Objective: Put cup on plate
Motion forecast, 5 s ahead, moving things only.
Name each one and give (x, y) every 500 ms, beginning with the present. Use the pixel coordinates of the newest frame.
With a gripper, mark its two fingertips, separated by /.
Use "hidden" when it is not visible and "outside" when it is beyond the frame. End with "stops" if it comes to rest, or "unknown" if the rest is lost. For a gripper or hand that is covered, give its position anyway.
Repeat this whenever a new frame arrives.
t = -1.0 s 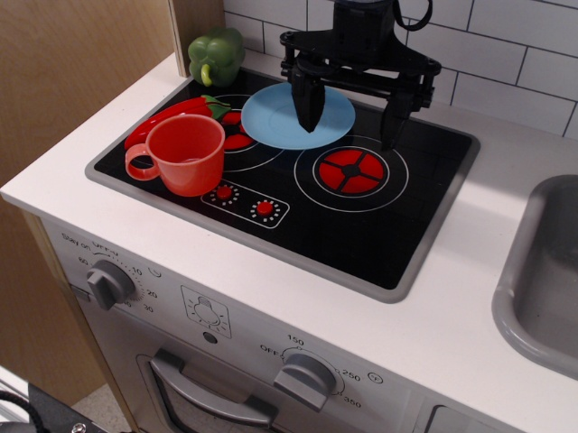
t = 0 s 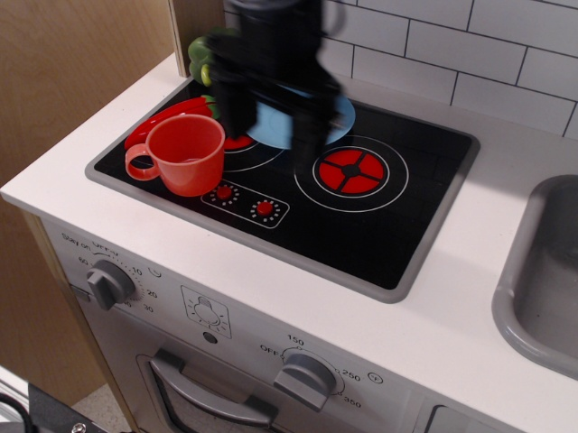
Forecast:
red cup: (182, 155) (182, 155) (182, 155) (182, 155) (182, 155) (193, 151) (222, 149) (270, 128) (307, 97) (300, 97) (293, 96)
black gripper: (236, 138)/(302, 168) (152, 130)/(199, 167) (88, 115)/(122, 152) (97, 136)/(117, 174) (110, 161)/(126, 194) (129, 177)/(143, 193) (152, 180)/(168, 195) (207, 164)/(226, 176) (256, 138)/(277, 146) (256, 136)/(278, 143) (248, 133)/(271, 141)

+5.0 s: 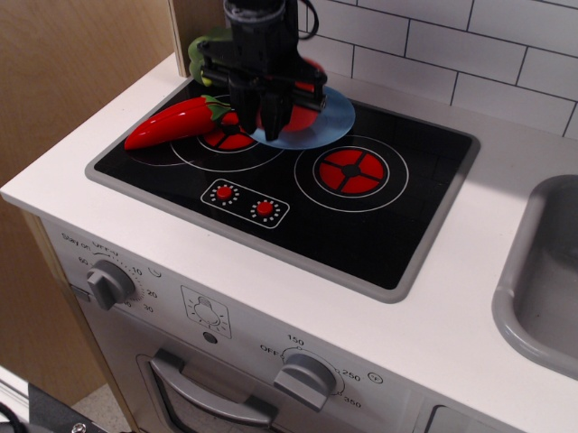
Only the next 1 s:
black gripper: (248, 133)/(271, 141) (249, 126)/(278, 134) (232, 127)/(294, 143)

